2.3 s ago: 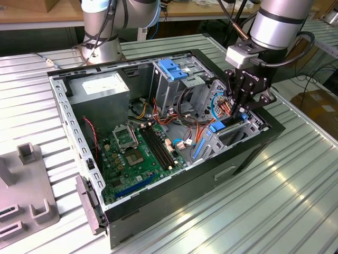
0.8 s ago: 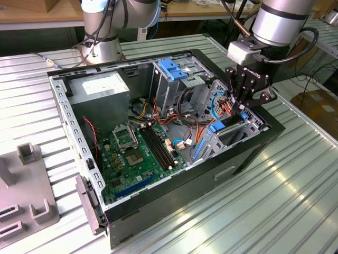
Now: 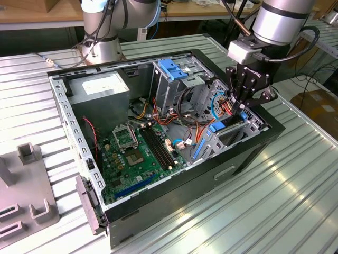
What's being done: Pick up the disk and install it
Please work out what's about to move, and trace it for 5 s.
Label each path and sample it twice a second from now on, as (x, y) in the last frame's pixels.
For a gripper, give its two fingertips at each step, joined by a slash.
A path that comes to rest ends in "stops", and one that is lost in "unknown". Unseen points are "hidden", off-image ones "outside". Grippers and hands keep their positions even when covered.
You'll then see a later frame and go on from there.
gripper: (237, 111)/(237, 111) (237, 111)/(237, 111) (237, 111)/(238, 111) (238, 111)/(238, 111) (238, 110)/(238, 110) (236, 109)/(236, 109) (237, 104)/(237, 104) (236, 97)/(236, 97) (231, 92)/(231, 92) stops

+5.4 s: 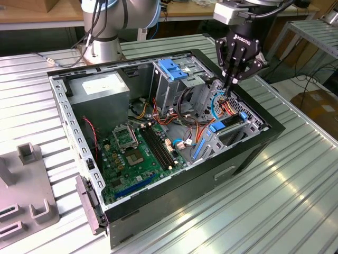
gripper: (228, 87)/(230, 89) (226, 87)/(230, 90) (226, 89)/(231, 92) (226, 91)/(230, 93) (227, 93)/(228, 94) (227, 95)/(229, 96) (229, 99)/(231, 101) stops

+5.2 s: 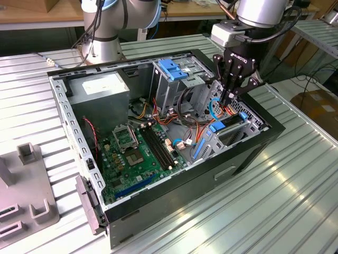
gripper: (226, 101)/(227, 102) (222, 102)/(223, 104) (219, 102)/(221, 103) (221, 104)/(222, 106) (225, 109)/(227, 110) (227, 108)/(228, 110) (227, 111)/(229, 112) (228, 111)/(229, 113) (229, 110)/(231, 112) (230, 111)/(231, 113) (232, 112)/(233, 114)

